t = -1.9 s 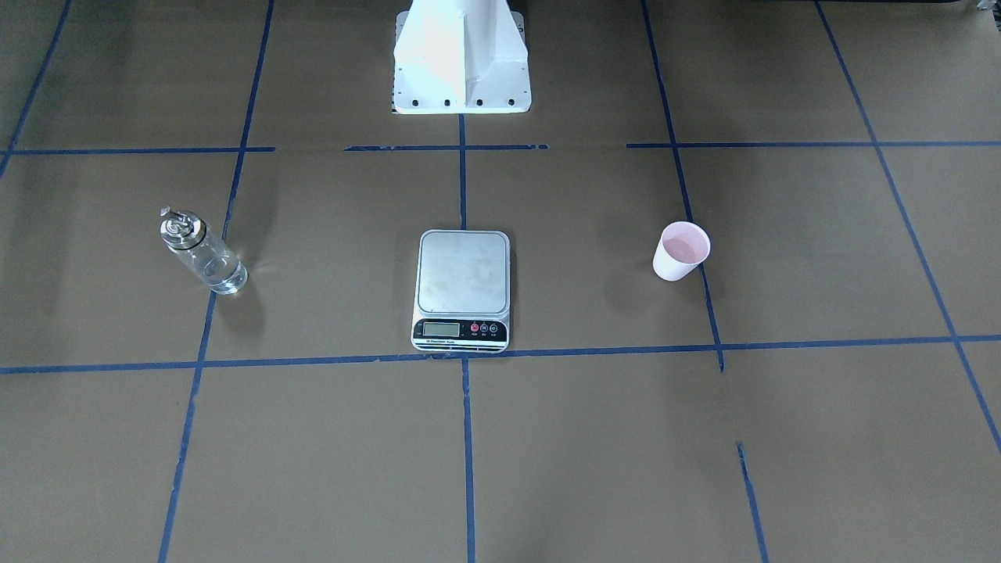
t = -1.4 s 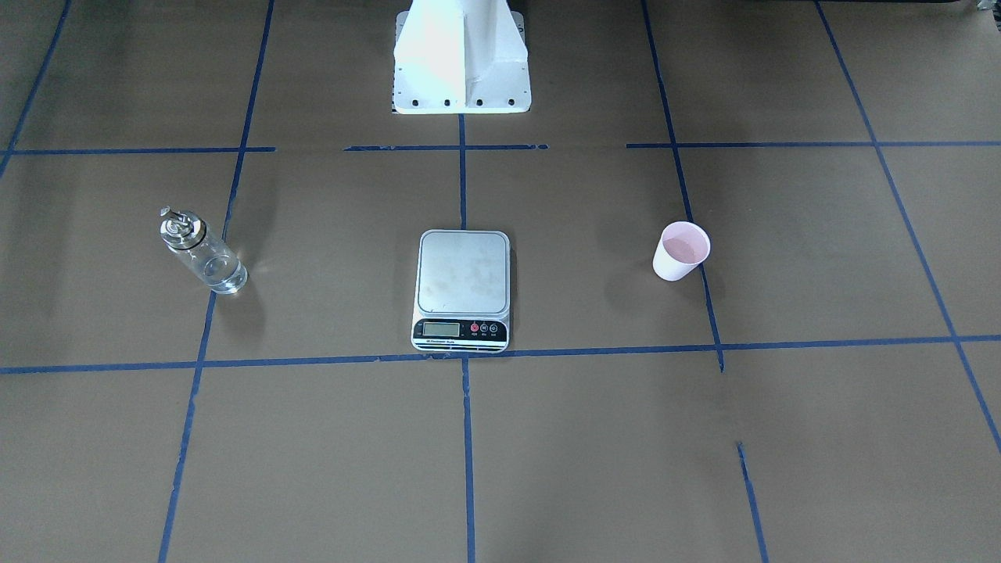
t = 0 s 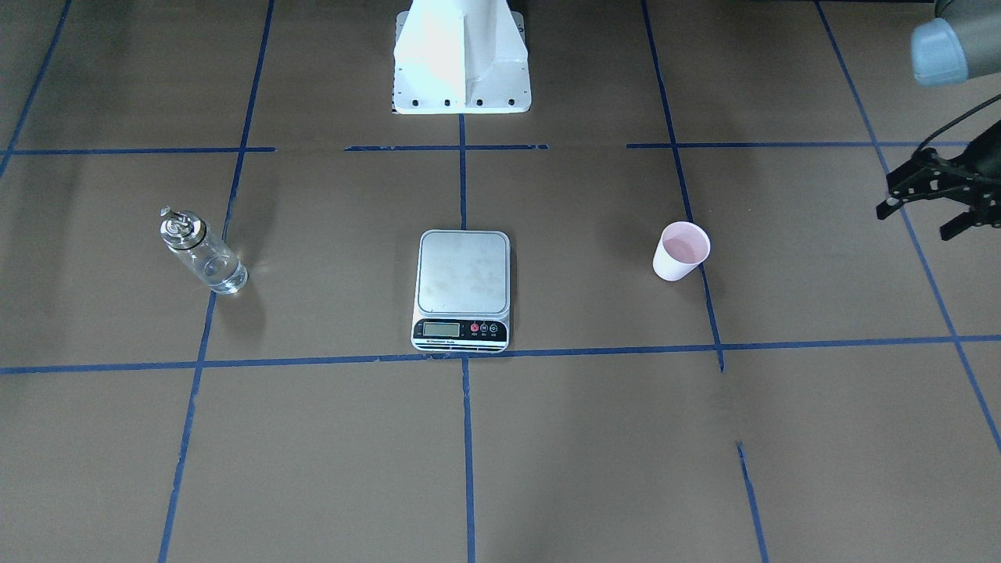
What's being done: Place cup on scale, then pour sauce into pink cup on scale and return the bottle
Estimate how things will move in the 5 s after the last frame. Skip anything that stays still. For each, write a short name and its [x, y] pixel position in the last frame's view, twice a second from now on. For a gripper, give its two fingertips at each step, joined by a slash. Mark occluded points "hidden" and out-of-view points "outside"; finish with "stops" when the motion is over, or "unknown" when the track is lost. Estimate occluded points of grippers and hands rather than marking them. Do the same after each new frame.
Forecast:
pink cup: [680, 250] [680, 250] [680, 250] [680, 250] [680, 250] [679, 250] [678, 250] [634, 250] [569, 250] [510, 252] [474, 261]
robot's left gripper: [940, 235]/[880, 215] [810, 217]/[755, 206] [761, 232]/[708, 224] [740, 243]/[691, 236] [728, 249]/[686, 243] [717, 249]/[686, 245] [706, 249]/[691, 248] [686, 242]/[685, 242] [610, 233]/[608, 233] [529, 250]/[527, 250] [496, 254]/[494, 254]

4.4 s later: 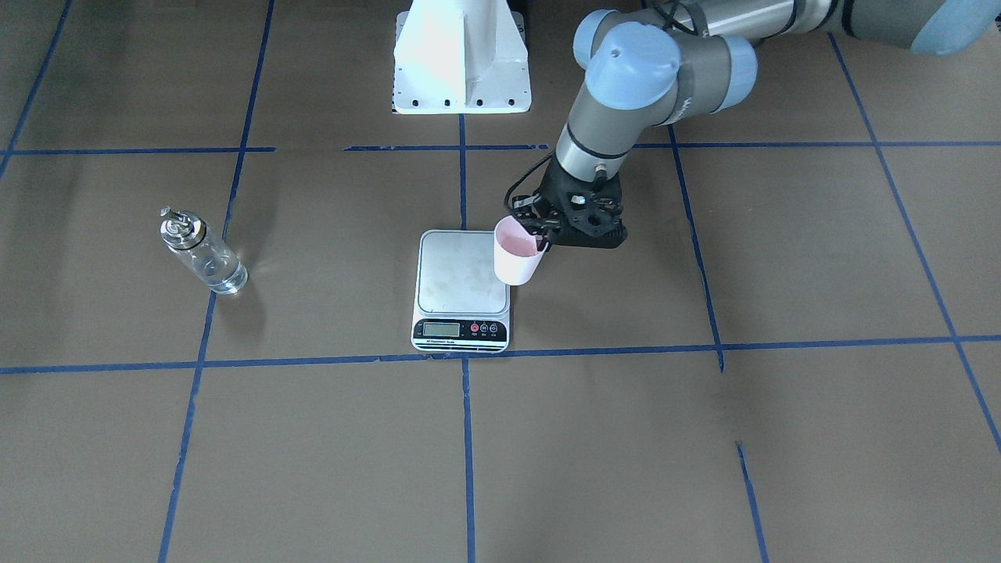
pink cup: [518, 250] [478, 260] [471, 263] stops
robot's left gripper: [544, 245]/[542, 245] [501, 254]/[499, 254] [489, 257]/[488, 257] [491, 257]/[484, 257] [499, 245]/[465, 244] [517, 218]/[469, 211] [533, 222]/[484, 216] [536, 223]/[487, 218] [539, 225]/[490, 220] [547, 230]/[497, 226] [550, 233]/[500, 229]
robot's right gripper: outside outside outside outside outside outside [119, 213]/[70, 244] [152, 181]/[106, 214] [207, 188]/[160, 215] [224, 202]/[175, 221] [219, 213]/[166, 226]

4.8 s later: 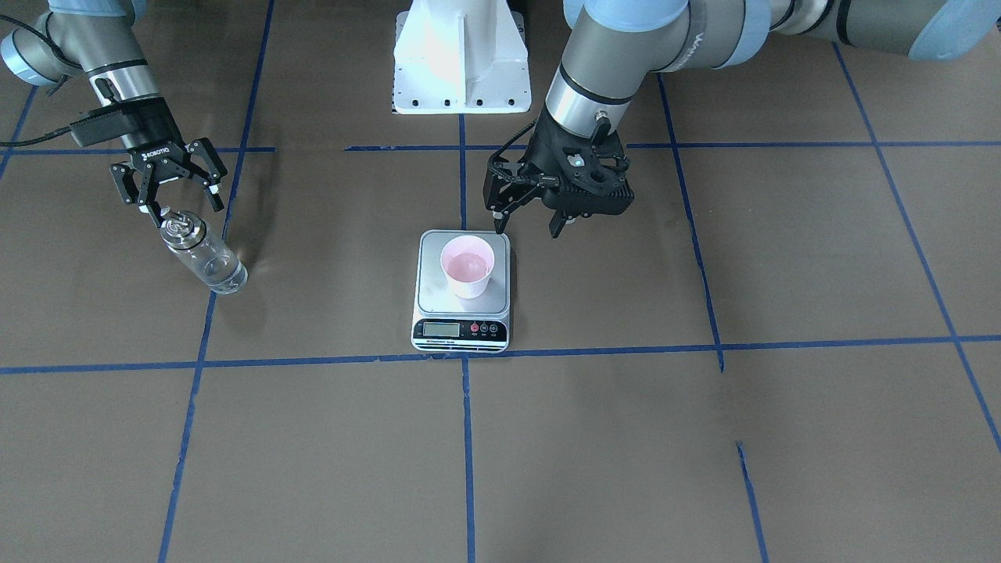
clear glass bottle with metal spout: [205, 255] [205, 255] [205, 255] [205, 255] [205, 255] [205, 255] [205, 255] [205, 255] [205, 255] [224, 251] [242, 248]
robot's right gripper: [222, 209]/[170, 223] [227, 222]/[172, 231] [236, 226]/[179, 235] [243, 230]/[185, 238] [242, 239]/[184, 244] [232, 247]/[175, 251] [237, 256]/[179, 259] [240, 264]/[182, 267] [240, 268]/[182, 270] [235, 275]/[193, 277] [242, 269]/[198, 271]

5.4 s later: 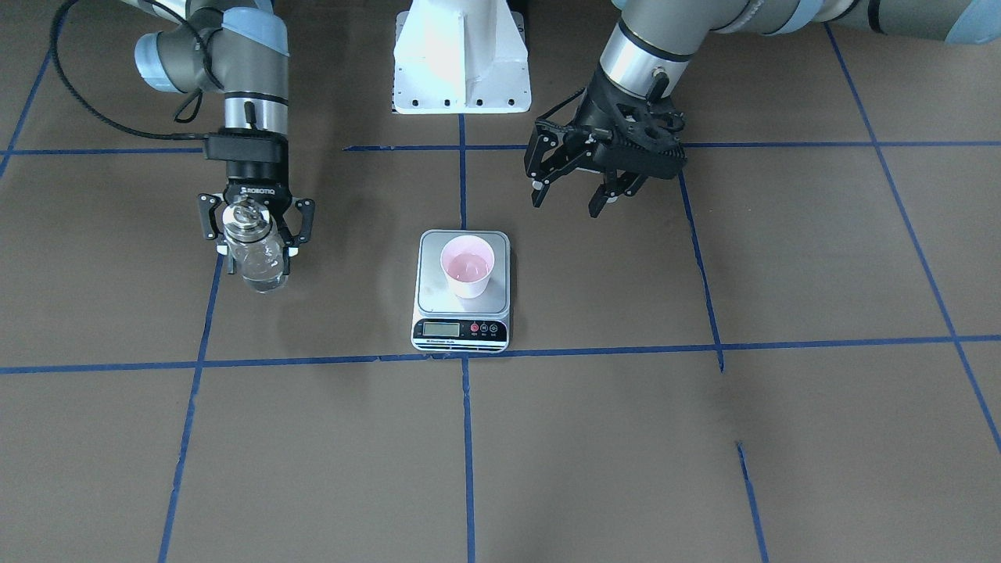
clear glass bottle with metal spout: [255, 246] [298, 243] [332, 243] [352, 250] [362, 255] [361, 260] [361, 265] stops
robot's left gripper: [588, 213]/[536, 203] [630, 227]/[578, 216] [638, 225]/[588, 214] [642, 222]/[592, 212] [644, 217]/[594, 206] [654, 210]/[604, 199] stops
robot's right gripper: [283, 272]/[237, 271] [332, 267]/[286, 262] [348, 265]/[307, 262] [369, 264]/[331, 263] [369, 273]/[335, 273] [362, 277]/[330, 276] [357, 288]/[331, 284] [356, 290]/[337, 285] [351, 289]/[339, 283] stops

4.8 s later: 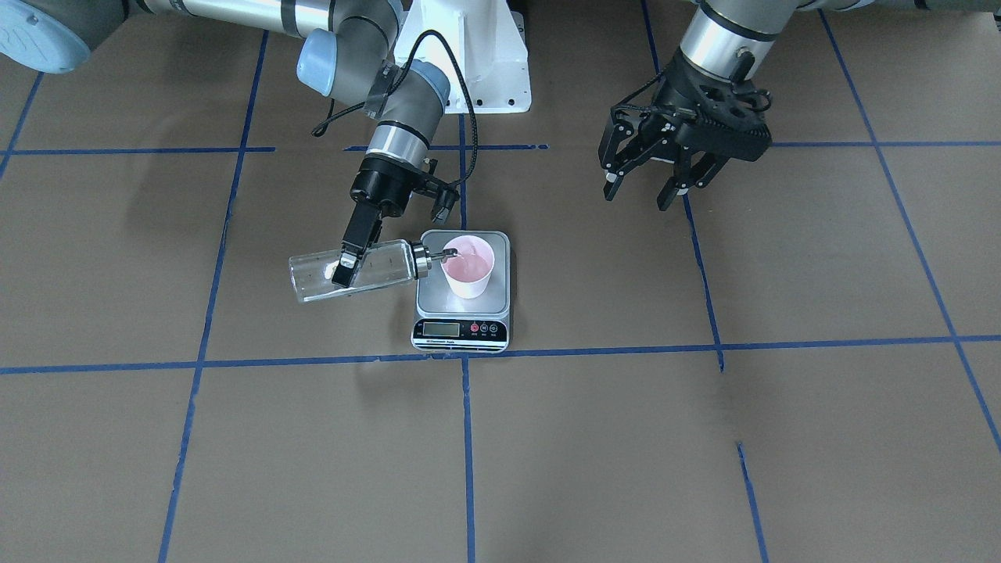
clear glass bottle with metal spout: [361, 269] [360, 269] [359, 269] [358, 269] [355, 270] [352, 270] [348, 269] [339, 265] [321, 262] [281, 264] [241, 266]
robot's right gripper: [344, 291]/[341, 284] [341, 290]/[344, 283] [338, 291]/[344, 284] [338, 291]/[345, 284] [336, 287]/[337, 278] [333, 293]/[322, 284] [353, 293]/[331, 289] [378, 289]/[342, 291] [342, 286]/[298, 290] [303, 287]/[257, 292] [260, 288]/[215, 293]

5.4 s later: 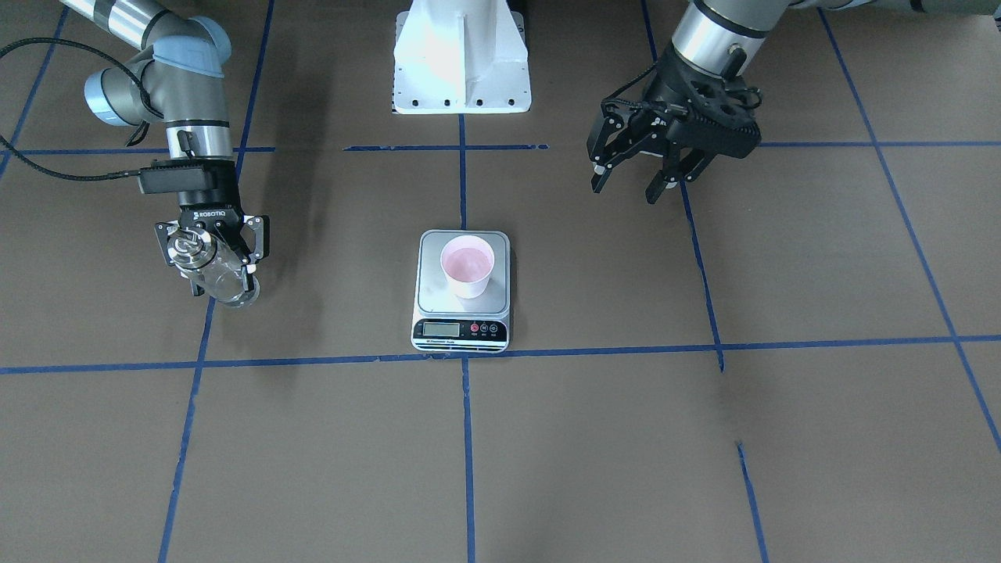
robot's left gripper: [646, 199]/[596, 189] [645, 199]/[596, 189] [646, 199]/[596, 189] [646, 199]/[596, 189] [645, 199]/[596, 189] [646, 199]/[596, 189] [646, 199]/[596, 189] [646, 199]/[596, 189] [646, 199]/[596, 189] [648, 200]/[599, 189] [668, 206]/[617, 192]
robot's right gripper: [250, 289]/[206, 292] [239, 297]/[196, 298] [235, 299]/[193, 300] [234, 301]/[193, 302] [235, 302]/[194, 302] [241, 296]/[184, 296] [242, 289]/[183, 289] [237, 263]/[178, 265] [226, 245]/[167, 247] [200, 223]/[141, 227] [119, 237]/[56, 242]

